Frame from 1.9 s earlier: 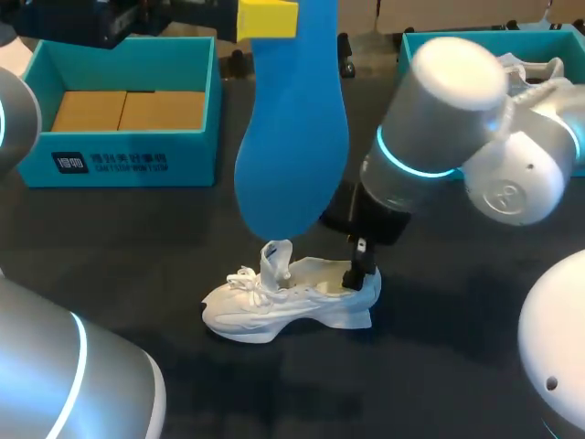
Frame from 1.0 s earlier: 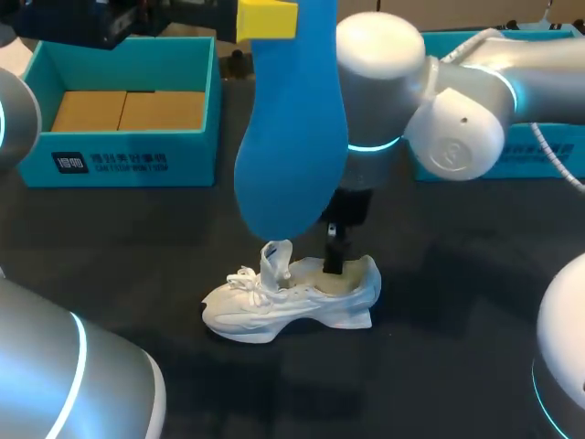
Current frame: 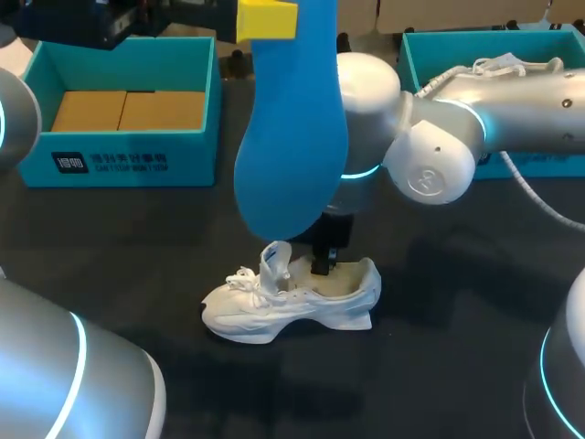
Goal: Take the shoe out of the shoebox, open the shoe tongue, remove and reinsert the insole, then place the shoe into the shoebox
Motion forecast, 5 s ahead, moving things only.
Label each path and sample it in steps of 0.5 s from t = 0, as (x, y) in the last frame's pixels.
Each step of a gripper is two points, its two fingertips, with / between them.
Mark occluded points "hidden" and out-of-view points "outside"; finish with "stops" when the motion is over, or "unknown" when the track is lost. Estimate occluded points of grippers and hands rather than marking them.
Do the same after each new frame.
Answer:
white sneaker: (292, 301) (292, 287) (292, 273) (296, 264) (309, 261) (313, 266) (309, 274) (305, 281) (303, 285) stops
robot's right gripper: (318, 278)/(319, 273) (319, 262)/(319, 261) (322, 253)/(323, 251) (331, 249)/(332, 248) (334, 256)/(336, 256) (338, 274)/(340, 274) (330, 285)/(332, 286) (323, 297)/(325, 298) (309, 290)/(327, 291) (300, 263)/(340, 264) (304, 226)/(340, 234)

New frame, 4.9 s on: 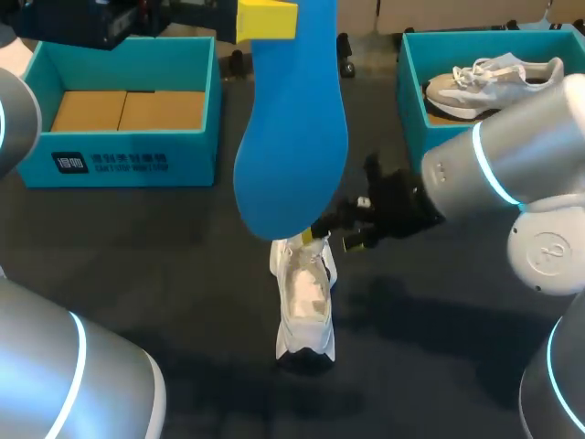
black and blue insole: (292, 102) (292, 102) (292, 102) (292, 102) (292, 96) (290, 64) (284, 49) (277, 58) (278, 91) (277, 107) (290, 125)
robot's left gripper: (295, 21)/(294, 22) (295, 21)/(294, 22) (295, 21)/(294, 22) (295, 21)/(294, 22) (294, 20)/(294, 22) outside (263, 12)/(262, 17) (263, 34)/(262, 39) (274, 89)/(274, 93) (274, 108)/(273, 112) (285, 134)/(285, 136)
robot's right gripper: (304, 240)/(342, 246) (317, 198)/(345, 220) (328, 186)/(344, 214) (327, 182)/(337, 211) (331, 165)/(339, 196) stops

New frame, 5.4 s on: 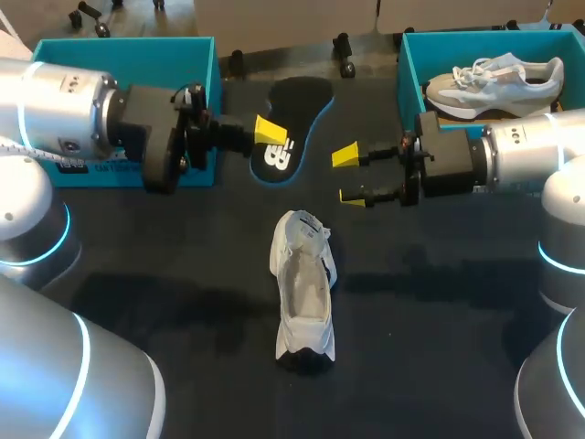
black and blue insole: (290, 130) (286, 144) (283, 157) (279, 169) (277, 172) (275, 174) (277, 170) stops
robot's left gripper: (284, 141)/(284, 144) (284, 159)/(284, 161) (276, 180)/(276, 181) (273, 190)/(273, 191) (271, 194)/(271, 195) (270, 195)/(270, 196) (276, 188)/(275, 189) stops
robot's right gripper: (332, 164)/(339, 195) (332, 164)/(339, 195) (332, 164)/(339, 195) (332, 163)/(340, 195) (325, 145)/(334, 180) (309, 133)/(317, 168) (298, 128)/(307, 163) (297, 130)/(306, 166) (289, 125)/(299, 165) (285, 139)/(293, 165) (281, 147)/(286, 163)

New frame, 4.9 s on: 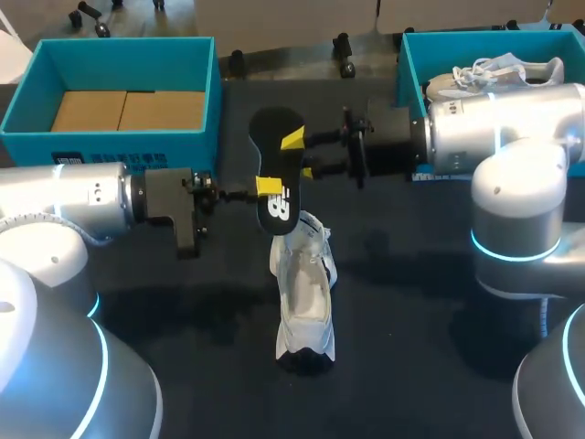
black and blue insole: (278, 169) (278, 168) (277, 165) (282, 174) (286, 183) stops
robot's left gripper: (280, 188)/(280, 189) (280, 188)/(280, 189) (281, 188)/(279, 192) (261, 178)/(253, 200) (234, 154)/(214, 178) (225, 127)/(192, 149) (231, 122)/(194, 140) (273, 109)/(224, 121) (298, 106)/(244, 115) (307, 104)/(249, 110) (308, 84)/(253, 103)
robot's right gripper: (282, 147)/(287, 165) (282, 151)/(284, 158) (282, 153)/(282, 155) (285, 162)/(286, 164) (291, 176)/(291, 178) stops

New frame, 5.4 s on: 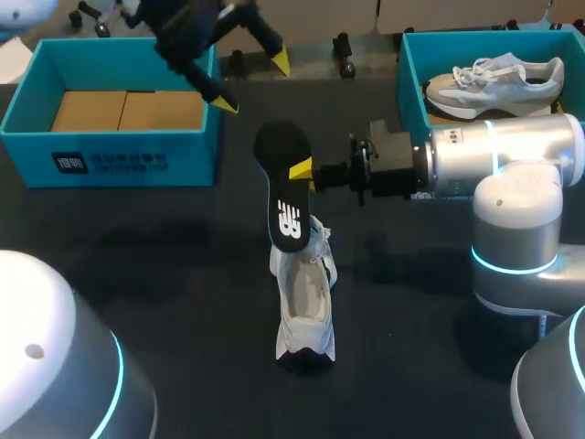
robot's left gripper: (285, 75)/(239, 108) (268, 76)/(235, 122) (254, 80)/(230, 129) (236, 109)/(220, 157) (237, 116)/(220, 162) (246, 132)/(236, 178) (255, 135)/(249, 181) (263, 140)/(260, 184) (270, 145)/(271, 177) (276, 147)/(277, 174) (279, 152)/(280, 168)

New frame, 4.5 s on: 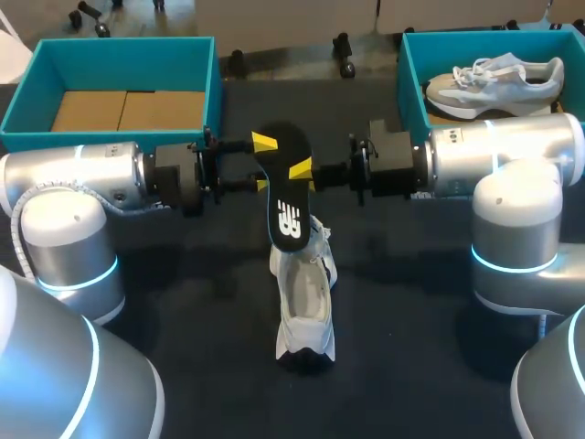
black and blue insole: (286, 185) (286, 185) (286, 185) (286, 184) (284, 187) (273, 198) (253, 210) (239, 218) (236, 239) (228, 247) (224, 253)
robot's left gripper: (276, 147)/(277, 174) (279, 152)/(280, 168) (279, 152)/(280, 165) (282, 158)/(282, 161) (283, 161)/(283, 164) (273, 169)/(273, 172) (253, 184)/(252, 187) (240, 184)/(239, 187) (248, 210)/(247, 213) (233, 225)/(231, 229) (238, 220)/(237, 223)
robot's right gripper: (289, 176)/(290, 177) (289, 176)/(290, 177) (289, 176)/(290, 177) (290, 176)/(290, 177) (288, 173)/(291, 182) (298, 165)/(310, 195) (315, 187)/(330, 211) (318, 182)/(332, 206) (339, 221)/(352, 221) (358, 242)/(370, 233) (359, 251)/(369, 236)

